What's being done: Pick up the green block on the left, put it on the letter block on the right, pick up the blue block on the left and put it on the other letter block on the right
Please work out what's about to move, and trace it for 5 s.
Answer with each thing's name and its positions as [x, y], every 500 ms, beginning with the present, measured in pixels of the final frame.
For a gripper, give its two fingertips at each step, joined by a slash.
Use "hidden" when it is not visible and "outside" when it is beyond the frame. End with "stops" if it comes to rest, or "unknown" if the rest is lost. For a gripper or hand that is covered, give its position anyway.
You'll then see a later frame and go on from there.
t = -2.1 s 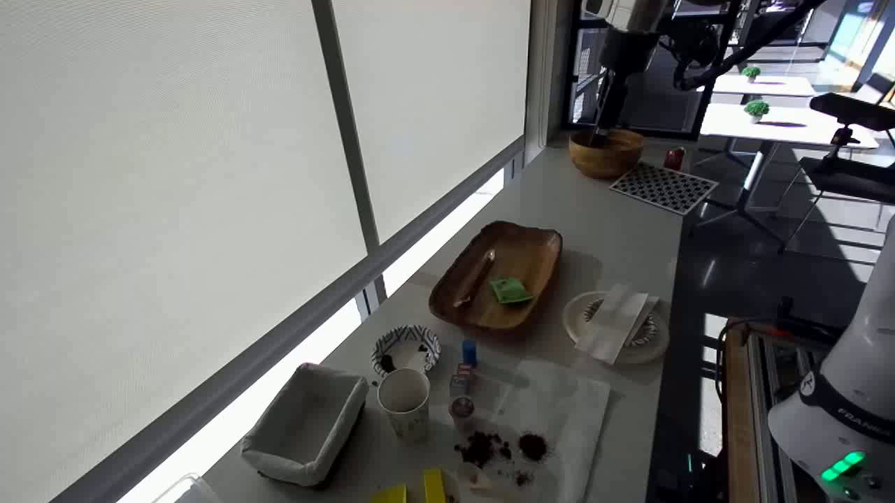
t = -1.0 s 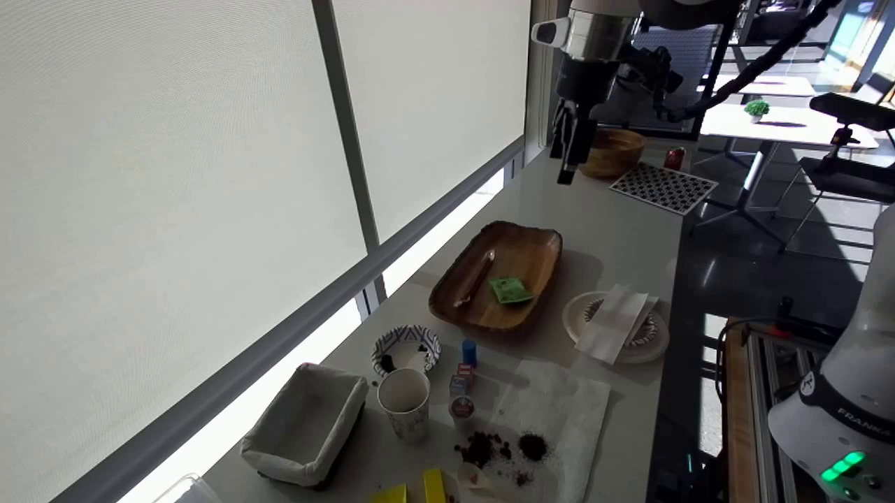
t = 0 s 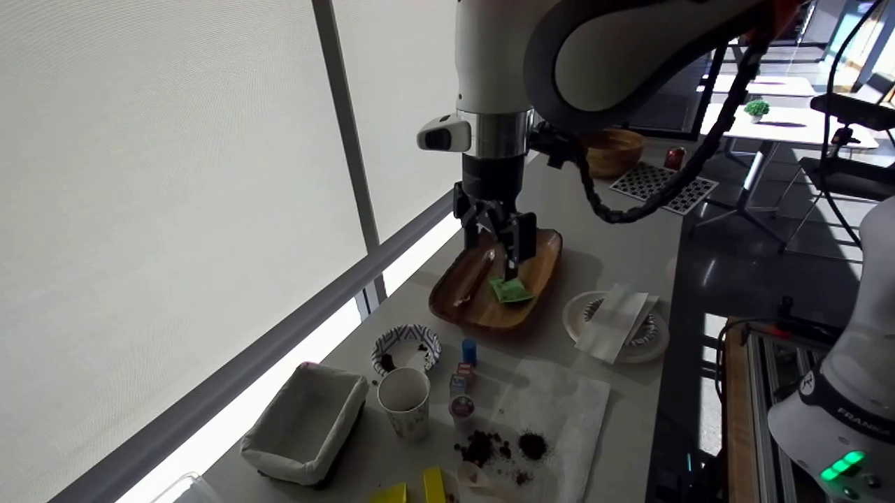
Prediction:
gripper: [473, 249]/[509, 277] [460, 268]/[503, 293] [407, 351]/[463, 369] [400, 374]/[460, 387] [394, 381]/[453, 395] [393, 438]/[458, 457] [354, 458]/[412, 497] [349, 463]/[401, 495] outside outside outside

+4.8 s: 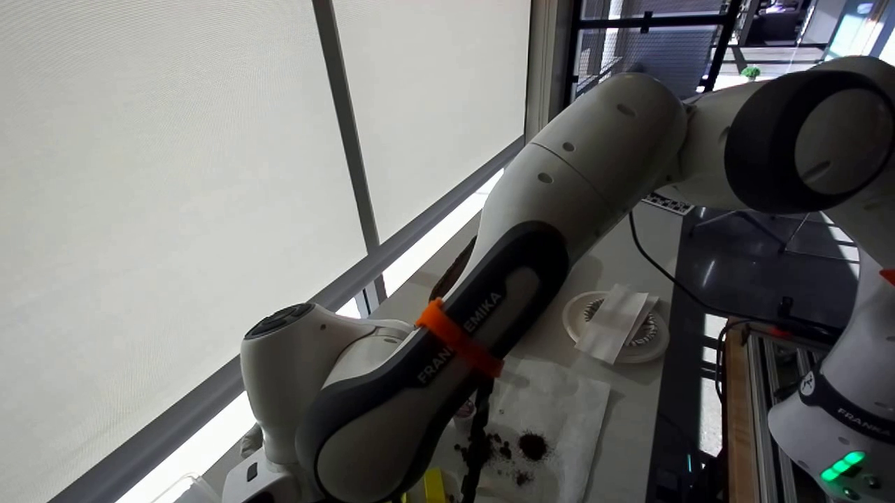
green cylindrical block: hidden hidden hidden hidden hidden hidden hidden hidden [378, 478] [390, 470] [406, 458]
gripper: outside outside outside outside outside outside outside outside [365, 461]/[384, 472] [397, 455]/[413, 473] [386, 433]/[397, 453]

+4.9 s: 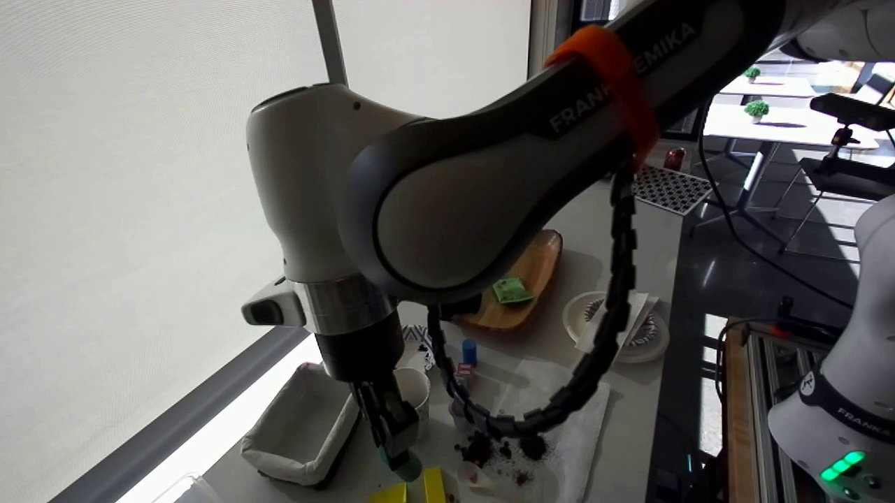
green cylindrical block: [401, 462] [434, 428] [462, 408] [473, 387] [470, 373] [473, 375] [468, 373] [461, 373] stops
gripper: [387, 438]/[399, 457] [419, 403]/[423, 422] [466, 383]/[469, 402] [466, 360]/[465, 376] [471, 354]/[468, 368] [475, 357]/[470, 369] [469, 357]/[464, 368] [463, 358]/[456, 368] stops

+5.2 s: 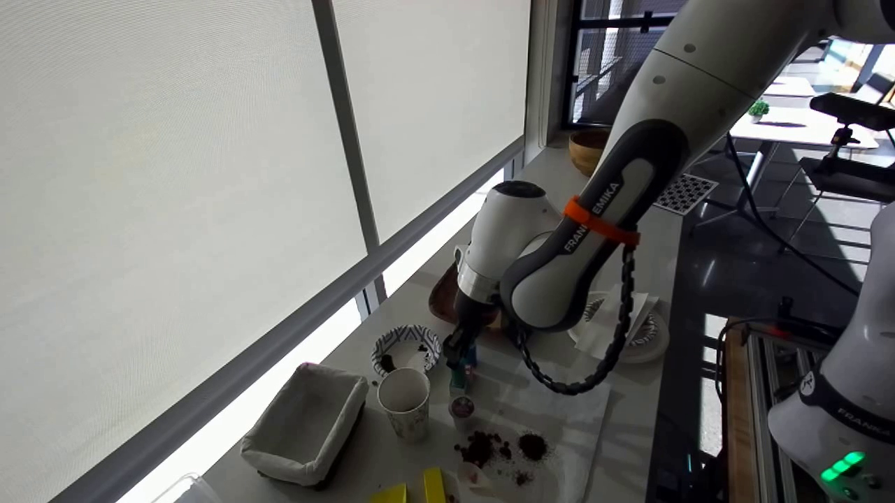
gripper: [460, 356]/[452, 366] [459, 359]/[451, 369] [458, 357]/[450, 367] [459, 354]/[447, 370] [465, 333]/[443, 362] [487, 356]/[480, 401] [475, 402]/[482, 459] [456, 429]/[469, 494] [421, 487]/outside [402, 496]/outside outside

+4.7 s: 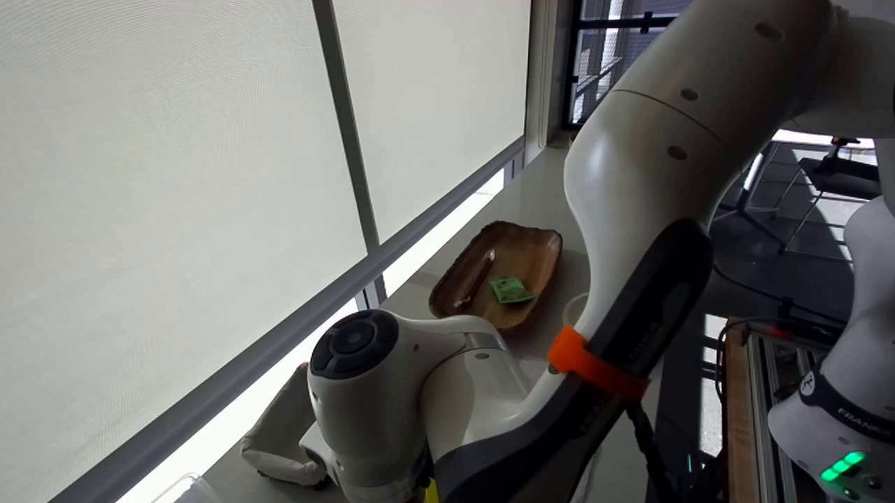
blue cylindrical block: hidden hidden hidden hidden hidden hidden [496, 467] [499, 433] [502, 376] [507, 350] [511, 332]
gripper: [398, 500]/outside outside outside outside outside outside [469, 464]/[469, 495] [488, 436]/[487, 466] [500, 363]/[492, 382] [510, 324]/[501, 338] [512, 321]/[503, 335]

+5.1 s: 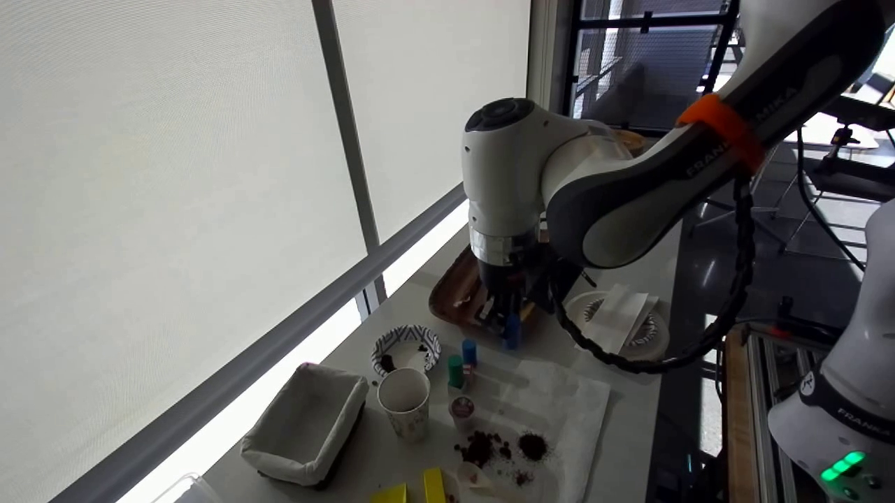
blue cylindrical block: [510, 331] [499, 335] [490, 342] [481, 347] [472, 349] [467, 343] [467, 345] [467, 344] [466, 348] stops
gripper: [512, 320]/[503, 333] [499, 324]/[491, 337] [489, 337]/[481, 349] [485, 338]/[476, 348] [476, 341]/[464, 350] [476, 337]/[462, 344] [475, 343]/[460, 349] stops

